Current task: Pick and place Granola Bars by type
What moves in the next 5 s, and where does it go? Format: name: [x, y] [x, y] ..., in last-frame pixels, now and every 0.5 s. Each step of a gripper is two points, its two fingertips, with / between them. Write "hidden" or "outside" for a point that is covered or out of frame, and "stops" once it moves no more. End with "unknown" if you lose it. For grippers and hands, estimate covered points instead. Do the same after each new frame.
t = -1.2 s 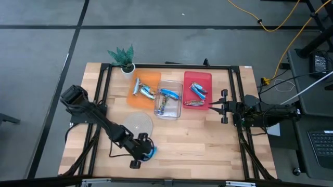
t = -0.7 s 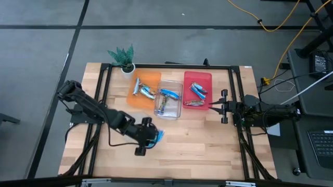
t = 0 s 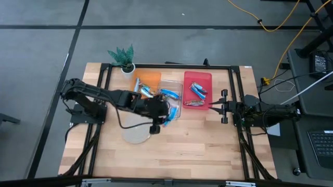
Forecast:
blue wrapped granola bar: [170, 116] [175, 100] [189, 94] [195, 87] [194, 87] [192, 90] stops
robot's left gripper: [170, 116]/[169, 120] [175, 100]/[175, 103] [188, 96]/[188, 98] [197, 87]/[197, 89] [195, 84]/[196, 86] [195, 87]/[196, 90] [195, 84]/[196, 89] [178, 76]/[178, 83] [151, 87]/[151, 95] [135, 90]/[135, 97] [133, 95]/[133, 102]

